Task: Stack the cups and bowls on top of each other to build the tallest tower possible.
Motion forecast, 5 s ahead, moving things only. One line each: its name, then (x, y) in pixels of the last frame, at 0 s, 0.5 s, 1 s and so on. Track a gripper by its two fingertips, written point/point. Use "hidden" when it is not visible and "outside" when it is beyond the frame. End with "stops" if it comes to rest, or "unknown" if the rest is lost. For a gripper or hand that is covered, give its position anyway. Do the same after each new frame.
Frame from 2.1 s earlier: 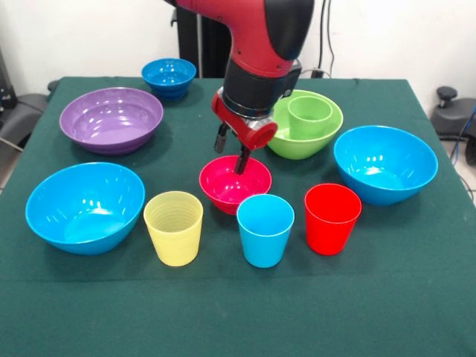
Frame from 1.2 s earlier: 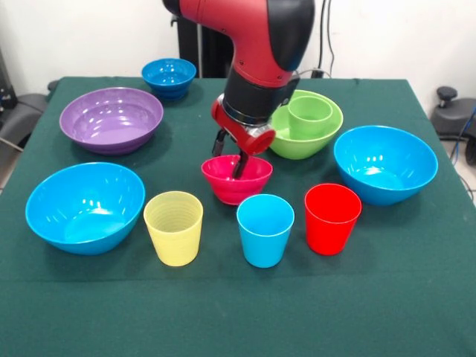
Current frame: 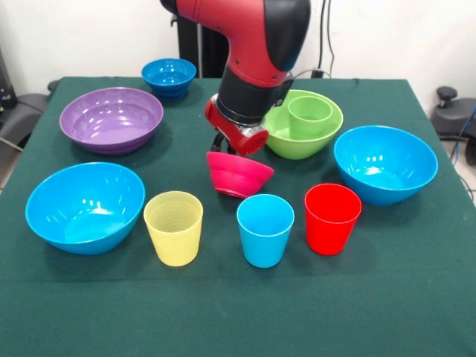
pink bowl: (238, 174) (236, 178) (232, 181) (221, 181) (217, 182) (220, 176) (233, 167) (231, 150) (216, 115) (229, 96) (254, 90)
gripper: (222, 170)/(217, 165) (220, 169)/(216, 165) (216, 166)/(214, 164) (206, 160)/(206, 159) (201, 160)/(201, 160) (213, 150)/(213, 150) (226, 140)/(226, 140) (216, 122)/(216, 122) (204, 85)/(204, 85) (215, 60)/(215, 60) (247, 60)/(247, 60)

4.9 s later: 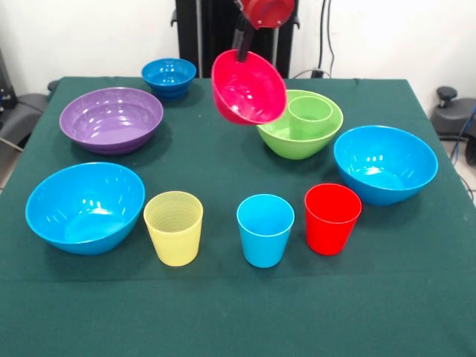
pink bowl: (248, 88) (277, 97) (275, 118) (263, 119) (275, 98) (291, 83) (258, 113) (274, 135) (351, 126) (346, 118) (312, 117)
gripper: (233, 58)/(233, 58) (267, 68)/(267, 68) (271, 89)/(271, 89) (261, 93)/(261, 93) (270, 72)/(270, 72) (294, 47)/(294, 47) (258, 87)/(258, 87) (263, 114)/(263, 114) (355, 98)/(355, 98) (343, 91)/(343, 91) (299, 90)/(299, 90)

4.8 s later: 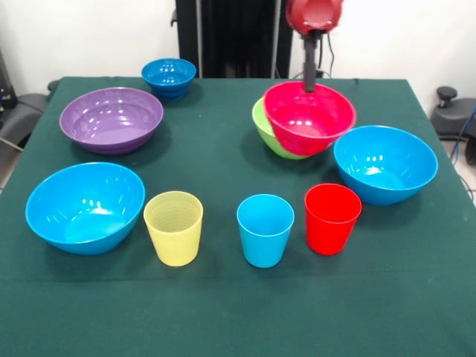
pink bowl: (309, 118) (315, 115) (326, 105) (321, 97) (302, 93) (292, 90) (274, 91) (284, 89) (290, 95) (298, 98) (336, 87)
gripper: (308, 90)/(308, 90) (311, 88)/(311, 88) (335, 75)/(335, 75) (312, 71)/(312, 71) (299, 67)/(299, 67) (290, 64)/(290, 64) (273, 65)/(273, 65) (283, 62)/(283, 62) (290, 67)/(290, 67) (290, 74)/(290, 74) (329, 64)/(329, 64)

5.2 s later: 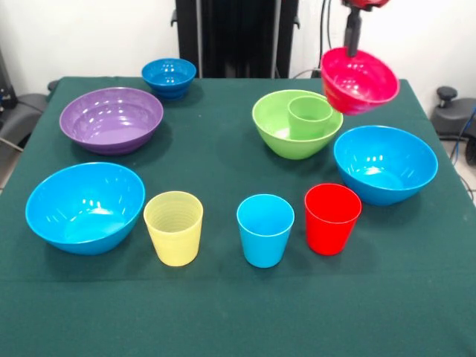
pink bowl: (359, 80) (334, 76) (294, 83) (332, 80) (324, 80) (320, 76) (327, 73) (305, 75) (319, 72) (318, 69) (318, 66)
gripper: (350, 54)/(350, 54) (328, 49)/(328, 49) (281, 60)/(281, 60) (331, 53)/(331, 53) (324, 54)/(324, 54) (311, 52)/(311, 52) (326, 47)/(326, 47) (301, 50)/(301, 50) (317, 46)/(317, 46) (318, 44)/(318, 44) (317, 40)/(317, 40)

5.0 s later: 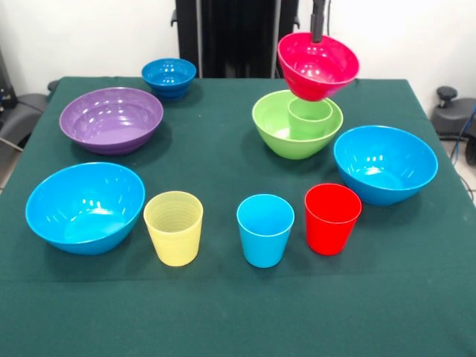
pink bowl: (318, 65) (320, 66) (325, 65) (329, 66) (313, 70) (288, 75) (271, 81) (273, 82) (287, 81) (295, 80) (292, 83)
gripper: (314, 40)/(314, 40) (316, 40)/(316, 40) (319, 41)/(319, 41) (328, 39)/(328, 39) (315, 45)/(315, 45) (291, 47)/(291, 47) (268, 56)/(268, 56) (268, 57)/(268, 57) (283, 55)/(283, 55) (292, 54)/(292, 54) (289, 57)/(289, 57)

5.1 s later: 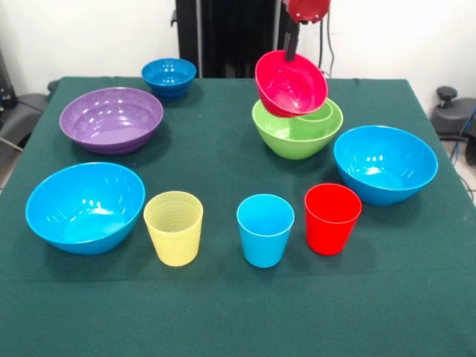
pink bowl: (291, 84) (303, 85) (302, 82) (295, 80) (301, 78) (301, 79) (302, 81) (304, 82) (302, 82) (295, 82) (292, 82)
gripper: (287, 59)/(287, 59) (298, 59)/(298, 59) (297, 56)/(297, 56) (291, 55)/(291, 55) (296, 51)/(296, 51) (295, 52)/(295, 52) (297, 53)/(297, 53) (298, 54)/(298, 54) (296, 54)/(296, 54) (288, 54)/(288, 54) (286, 54)/(286, 54)

